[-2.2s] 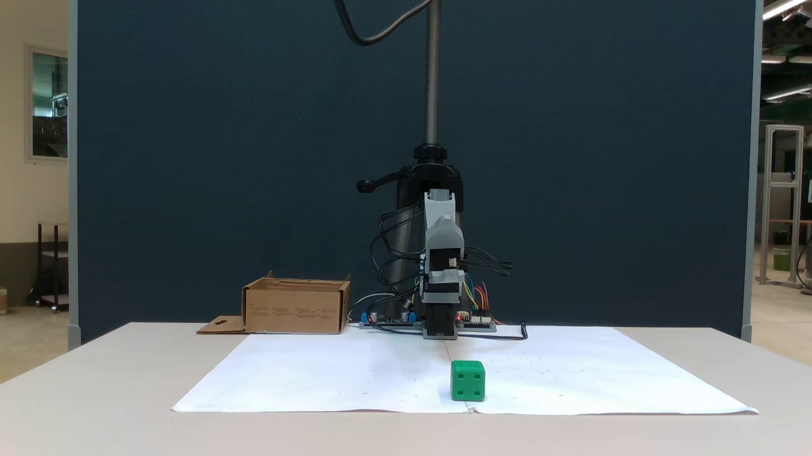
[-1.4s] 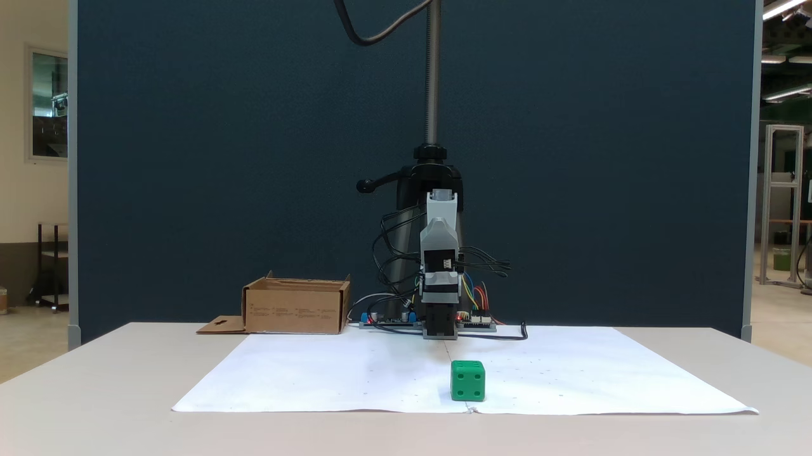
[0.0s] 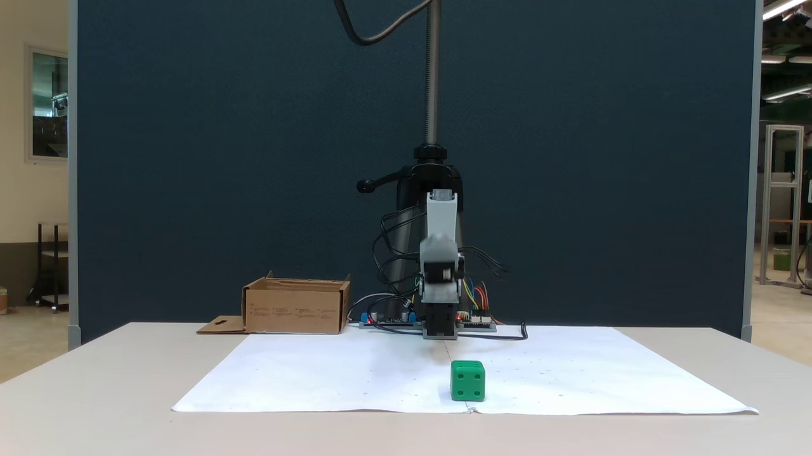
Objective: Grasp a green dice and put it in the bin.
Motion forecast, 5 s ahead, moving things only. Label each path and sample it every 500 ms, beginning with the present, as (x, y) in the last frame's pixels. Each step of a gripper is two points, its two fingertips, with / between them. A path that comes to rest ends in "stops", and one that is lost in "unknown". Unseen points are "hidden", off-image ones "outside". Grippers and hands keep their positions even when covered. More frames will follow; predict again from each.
green dice: (468, 381) (468, 381) (468, 381) (468, 381) (468, 381) (468, 381) (468, 381) (468, 381) (468, 381) (467, 381) (454, 367)
gripper: (444, 189)/(443, 222) (451, 148)/(451, 189) (467, 189)/(463, 230) (477, 265)/(467, 290) (487, 302)/(473, 322) (505, 335)/(487, 350) (507, 358)/(488, 369) (506, 384)/(488, 391) (505, 390)/(488, 397) (496, 393)/(482, 398) (477, 392)/(469, 397)

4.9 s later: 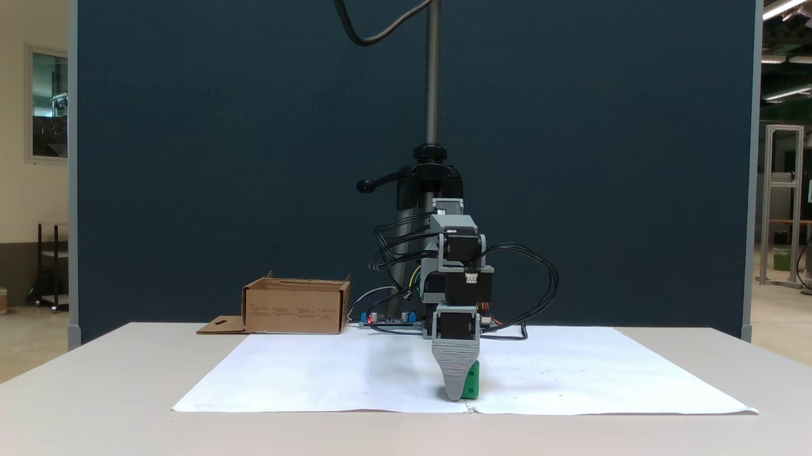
green dice: (462, 379) (389, 295) (321, 231) (311, 240) (320, 261) hidden hidden hidden hidden hidden hidden
gripper: (479, 393)/(471, 398) (358, 258)/(362, 275) (253, 189)/(266, 206) (256, 208)/(266, 219) (269, 258)/(277, 267) (260, 259)/(272, 271) (214, 150)/(222, 176) (320, 112)/(322, 159) (436, 233)/(432, 272) (446, 261)/(445, 300) (453, 246)/(452, 286)

